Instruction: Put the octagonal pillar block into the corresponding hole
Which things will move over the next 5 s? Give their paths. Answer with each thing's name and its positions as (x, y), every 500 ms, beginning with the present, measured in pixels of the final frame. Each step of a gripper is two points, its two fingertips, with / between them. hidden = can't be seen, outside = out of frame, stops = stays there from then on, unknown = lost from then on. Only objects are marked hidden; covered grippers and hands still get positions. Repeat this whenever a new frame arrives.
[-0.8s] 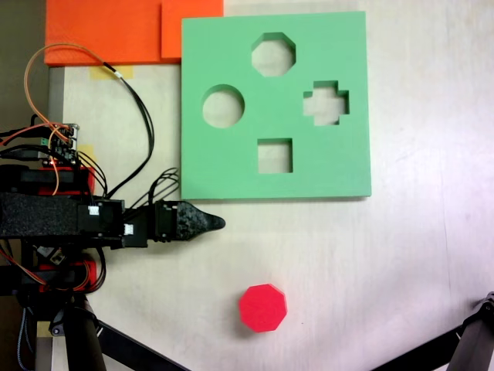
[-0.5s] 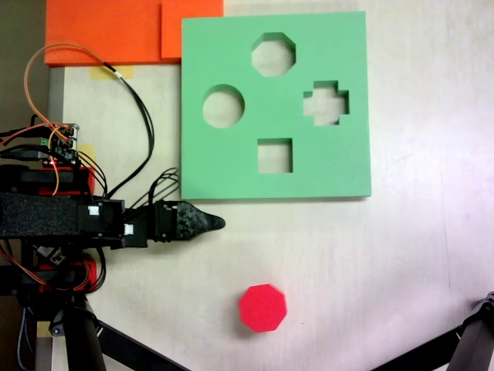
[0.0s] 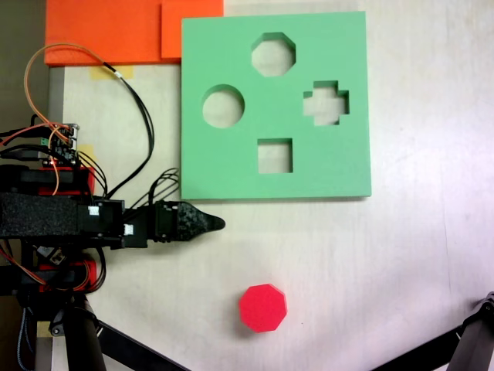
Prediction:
red octagonal block: (263, 308) (263, 308) (263, 308) (263, 308) (263, 308) (263, 308) (263, 307) (261, 305) (264, 290) (262, 206) (262, 133)
black robot gripper: (225, 224)/(221, 223) (201, 283)/(203, 243) (174, 286)/(184, 244) (218, 316)/(221, 263) (254, 344)/(253, 280) (264, 358)/(262, 287) (263, 341)/(263, 286) (259, 328)/(262, 284) (260, 314)/(263, 268) (254, 230)/(254, 184) (253, 157)/(251, 112)

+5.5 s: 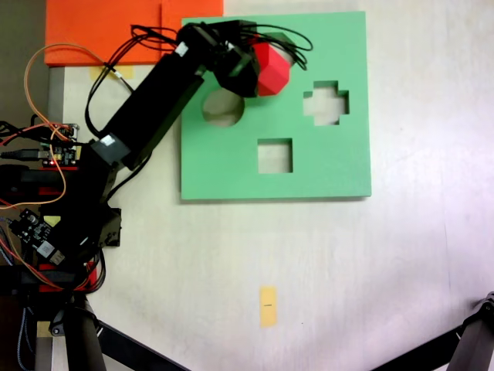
red octagonal block: (263, 66) (266, 59) (269, 52) (271, 48) stops
black robot gripper: (253, 90)/(251, 48) (256, 83)/(254, 41) (259, 76)/(258, 34) (263, 75)/(260, 30) (269, 81)/(261, 29) (276, 88)/(261, 29) (265, 70)/(242, 12) (239, 157)/(212, 106) (231, 198)/(217, 175) (225, 230)/(221, 228) (225, 225)/(221, 224)

